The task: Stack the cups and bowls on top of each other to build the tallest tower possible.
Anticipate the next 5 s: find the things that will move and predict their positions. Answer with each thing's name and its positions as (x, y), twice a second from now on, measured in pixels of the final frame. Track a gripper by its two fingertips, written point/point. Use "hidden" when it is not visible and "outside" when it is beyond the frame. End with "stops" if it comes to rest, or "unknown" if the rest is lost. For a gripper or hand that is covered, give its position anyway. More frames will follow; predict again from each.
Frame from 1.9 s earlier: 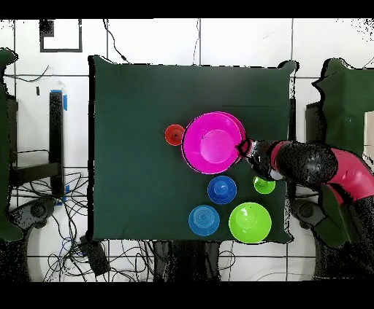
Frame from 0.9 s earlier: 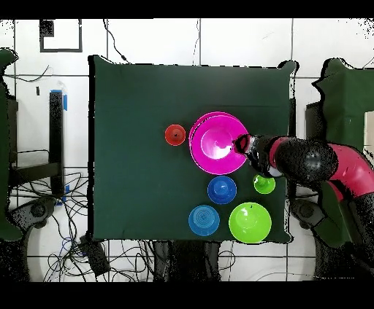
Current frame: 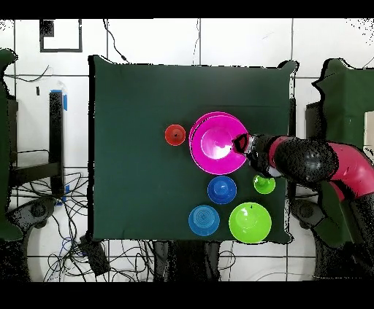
gripper: (240, 141)/(240, 141) (236, 145)/(236, 145) (219, 149)/(219, 149) (204, 160)/(204, 160) (191, 174)/(199, 175) (190, 181)/(203, 182) (195, 183)/(207, 185) (201, 191)/(213, 193) (205, 197)/(217, 199) (206, 196)/(217, 197) (211, 187)/(222, 189)

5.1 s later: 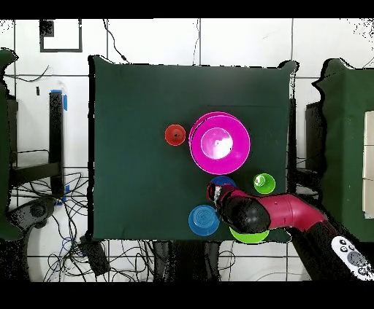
small dark blue bowl: (222, 189) (222, 189) (222, 189) (222, 189) hidden hidden hidden (210, 181) (206, 178) stops
gripper: (213, 185)/(224, 187) (217, 181)/(227, 183) (214, 181)/(225, 182) (208, 179)/(218, 180) (203, 174)/(213, 175) (206, 174)/(206, 174) (204, 175)/(204, 175) (195, 175)/(195, 175) (176, 170)/(176, 170) (169, 172)/(169, 172) (169, 171)/(169, 171)

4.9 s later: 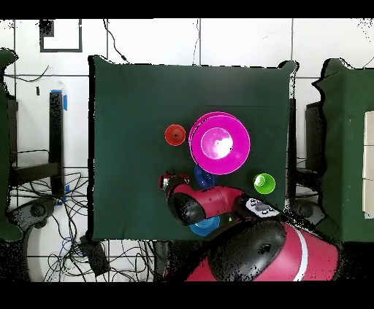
gripper: (169, 171)/(169, 171) (160, 172)/(169, 172) (173, 179)/(183, 180) (195, 187)/(205, 189) (205, 190)/(215, 193) (204, 189)/(214, 191) (208, 184)/(218, 187) (217, 179)/(227, 181) (226, 175)/(236, 177) (227, 168)/(237, 169) (219, 169)/(228, 170)

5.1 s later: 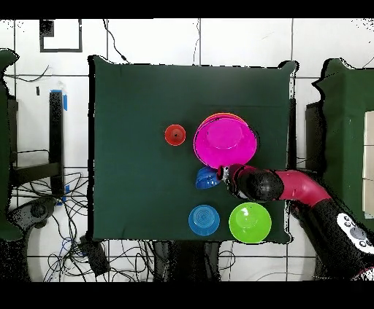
small dark blue bowl: (208, 178) (198, 183) (189, 183) (187, 183) (190, 183) (196, 184) stops
gripper: (219, 169)/(228, 170) (211, 170)/(221, 170) (214, 169)/(220, 170) (221, 168)/(221, 168) (220, 172)/(220, 172) (229, 177)/(230, 177) (234, 176)/(245, 176) (237, 174)/(248, 175) (238, 182)/(250, 183) (234, 190)/(246, 192) (225, 193)/(236, 194)

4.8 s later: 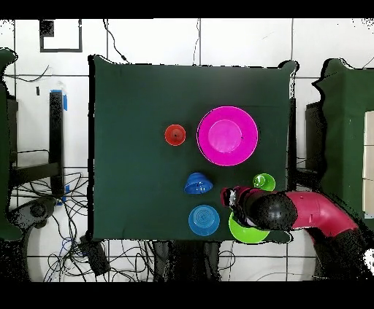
gripper: (226, 193)/(238, 194) (220, 194)/(230, 195) (218, 193)/(229, 193) (228, 191)/(239, 192) (243, 188)/(255, 190) (239, 194)/(250, 196) (222, 191)/(233, 192) (211, 193)/(222, 194) (217, 199)/(228, 200) (234, 194)/(246, 197) (245, 201)/(256, 206)

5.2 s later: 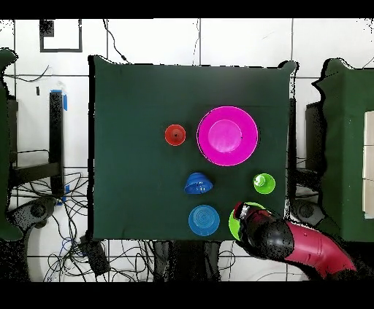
lime green bowl: (250, 223) (250, 223) (250, 223) (250, 223) (250, 223) (250, 223) (251, 222) (252, 223) (253, 223) (258, 213) (262, 202)
small green cup: (264, 184) (264, 184) (264, 184) (264, 184) (264, 184) (264, 184) (264, 184) (264, 184) (264, 184) (264, 181) (265, 176)
gripper: (245, 205)/(256, 210) (240, 212)/(251, 217) (232, 215)/(242, 220) (225, 221)/(234, 226) (224, 222)/(233, 227) (226, 217)/(235, 221) (230, 213)/(238, 218) (233, 213)/(236, 214) (234, 212)/(236, 213) (242, 207)/(242, 207) (246, 195)/(246, 195)

